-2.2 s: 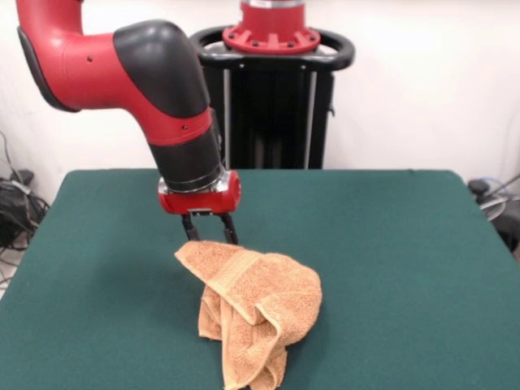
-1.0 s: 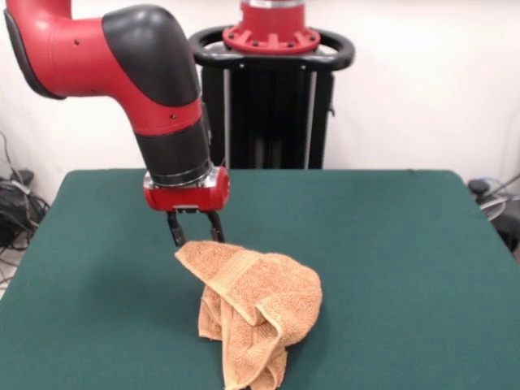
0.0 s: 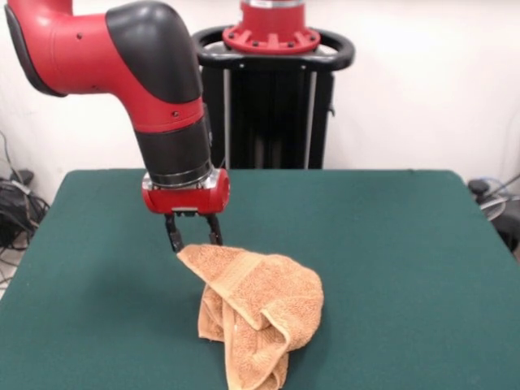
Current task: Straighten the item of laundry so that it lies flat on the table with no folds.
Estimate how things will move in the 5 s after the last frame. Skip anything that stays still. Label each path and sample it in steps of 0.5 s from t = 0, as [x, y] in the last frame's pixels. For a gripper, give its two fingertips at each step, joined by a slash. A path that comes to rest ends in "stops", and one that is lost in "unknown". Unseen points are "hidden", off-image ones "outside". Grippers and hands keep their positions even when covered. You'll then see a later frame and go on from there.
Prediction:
orange towel: [258, 306] [256, 308] [255, 309] [256, 310] [261, 310] [260, 310] [261, 311] [269, 312] [277, 314] stops
gripper: [217, 249]/[190, 250] [217, 253]/[190, 254] [201, 260]/[201, 260] [199, 263]/[199, 263] [210, 263]/[185, 263] [209, 263]/[181, 263] [207, 265]/[180, 265] [227, 281]/[201, 283] [234, 288]/[209, 290] [225, 290]/[225, 290] [226, 290]/[226, 290]

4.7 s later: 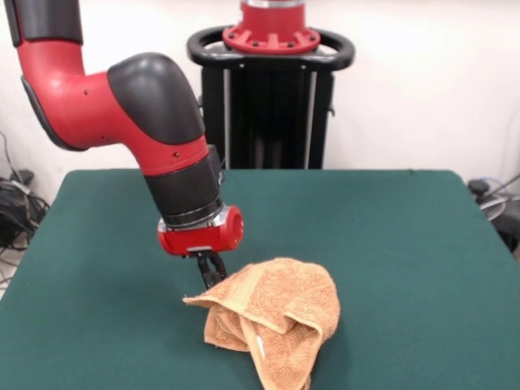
gripper: [226, 290]/[226, 290] [226, 290]/[226, 290] [228, 249]/[228, 249] [262, 155]/[262, 155] [274, 145]/[242, 145] [215, 217]/[180, 215] [225, 259]/[193, 256] [228, 271]/[197, 269] [203, 291]/[177, 289] [208, 296]/[182, 293] [239, 305]/[211, 302]

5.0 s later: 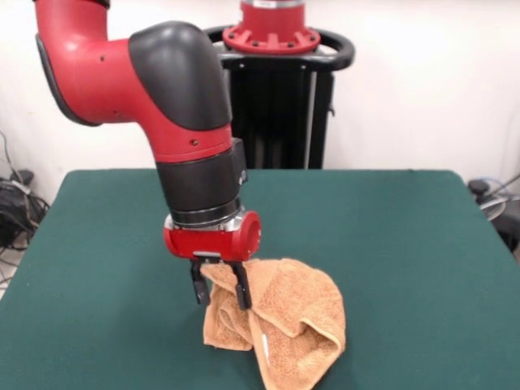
gripper: [243, 305]/[214, 303] [249, 309]/[219, 307] [238, 317]/[208, 315] [224, 319]/[211, 318] [214, 318]/[214, 318] [229, 321]/[197, 319] [224, 324]/[193, 322] [251, 322]/[218, 321] [271, 310]/[238, 309] [273, 304]/[241, 304] [250, 309]/[219, 308]

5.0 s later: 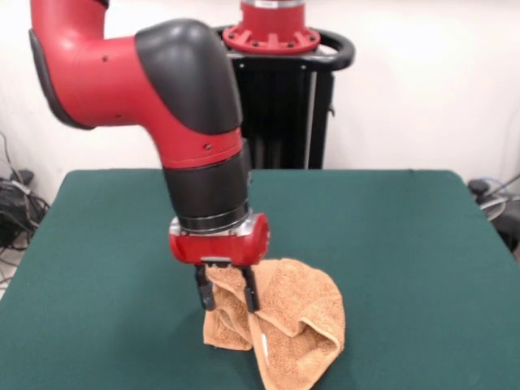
gripper: [250, 309]/[219, 308] [229, 321]/[200, 320] [236, 330]/[207, 329] [259, 308]/[230, 308] [265, 289]/[237, 290] [257, 288]/[236, 288] [246, 288]/[246, 288] [250, 288]/[244, 288] [258, 292]/[228, 292] [257, 291]/[227, 291] [266, 289]/[237, 290]

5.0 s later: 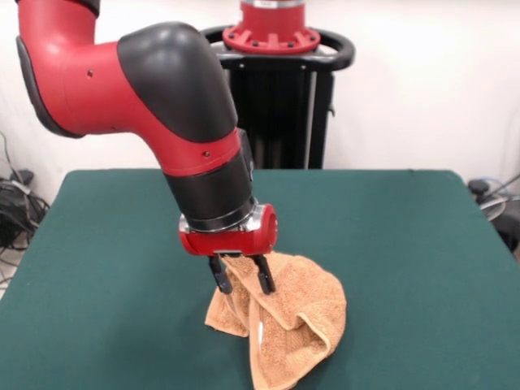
orange towel: [280, 310] [284, 312] [286, 313] [287, 313] [282, 311] [261, 297] [253, 243] [202, 228] [201, 268] [213, 284] [205, 301]
gripper: [267, 289]/[237, 290] [290, 295]/[261, 297] [309, 303]/[281, 305] [301, 307]/[300, 307] [299, 304]/[297, 304] [288, 276]/[287, 276] [271, 225]/[269, 225] [221, 218]/[219, 218] [209, 252]/[208, 251] [221, 263]/[219, 262] [209, 268]/[186, 258]

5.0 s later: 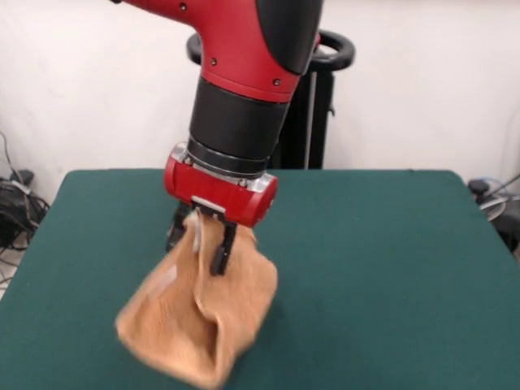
orange towel: [205, 301] [237, 320] stops
gripper: [209, 268]/[186, 258] [207, 240]/[173, 225] [197, 237]/[164, 222] [164, 300]/[130, 284] [168, 326]/[134, 311] [155, 335]/[120, 319] [165, 324]/[132, 309] [208, 270]/[180, 256] [209, 270]/[181, 256] [205, 314]/[175, 300] [208, 348]/[178, 334]

